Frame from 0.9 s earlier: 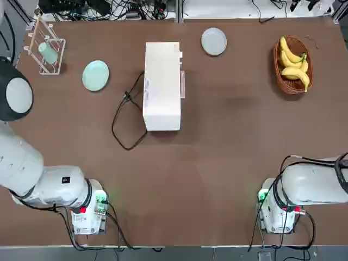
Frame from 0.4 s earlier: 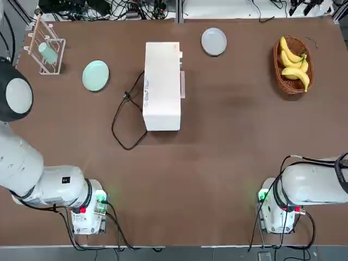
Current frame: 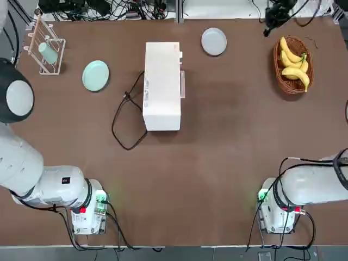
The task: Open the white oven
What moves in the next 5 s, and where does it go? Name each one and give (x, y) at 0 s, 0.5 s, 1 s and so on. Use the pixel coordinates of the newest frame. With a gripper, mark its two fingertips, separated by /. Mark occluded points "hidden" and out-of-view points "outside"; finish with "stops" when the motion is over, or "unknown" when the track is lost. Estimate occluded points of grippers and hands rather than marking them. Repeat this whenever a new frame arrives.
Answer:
left gripper: outside outside (129, 44)/(133, 42) (141, 57)/(144, 55) (147, 64)/(150, 61) (148, 66)/(151, 64) (149, 69)/(152, 67) stops
right gripper: (264, 35)/(267, 36) (222, 56)/(224, 58) (195, 69)/(197, 71) (191, 72)/(192, 74) (185, 77)/(187, 79) (185, 79)/(186, 81) (184, 81)/(185, 83) stops

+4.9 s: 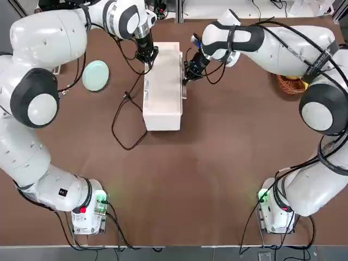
white oven's glass door: (182, 91) (184, 91) (186, 92) (190, 95) (191, 96) (192, 99) stops
left gripper: (149, 69)/(152, 67) (149, 69)/(152, 67) (149, 69)/(152, 67) (149, 69)/(152, 67) (149, 69)/(152, 67) (149, 69)/(152, 67) (145, 65)/(148, 62) (125, 45)/(130, 43) (106, 26)/(112, 24) outside outside
right gripper: (183, 83)/(185, 85) (186, 83)/(188, 85) (191, 84)/(192, 86) (198, 87)/(200, 89) (201, 87)/(208, 90) (212, 85)/(223, 88) (228, 78)/(239, 81) (248, 58)/(261, 60) (268, 38)/(284, 39) (286, 22)/(305, 23) (300, 9)/(321, 10)

